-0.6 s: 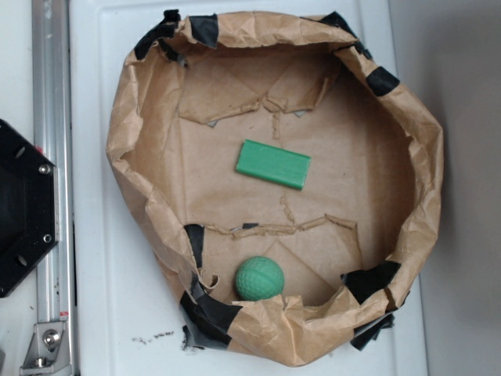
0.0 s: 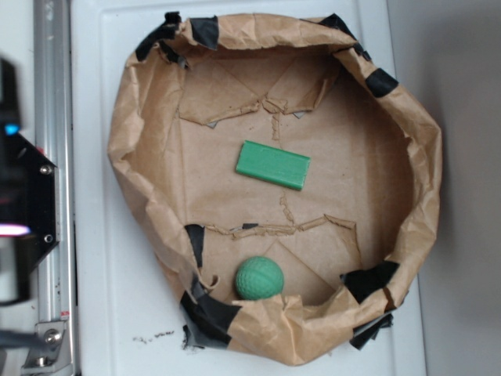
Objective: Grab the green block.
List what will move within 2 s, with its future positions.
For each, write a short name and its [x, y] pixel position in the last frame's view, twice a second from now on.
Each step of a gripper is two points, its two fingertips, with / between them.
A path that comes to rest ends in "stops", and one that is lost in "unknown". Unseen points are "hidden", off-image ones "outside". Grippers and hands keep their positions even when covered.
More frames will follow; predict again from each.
robot gripper: outside [262, 215]/[286, 114] [244, 202]/[268, 114] [258, 186]/[279, 131] [265, 175]/[280, 136]

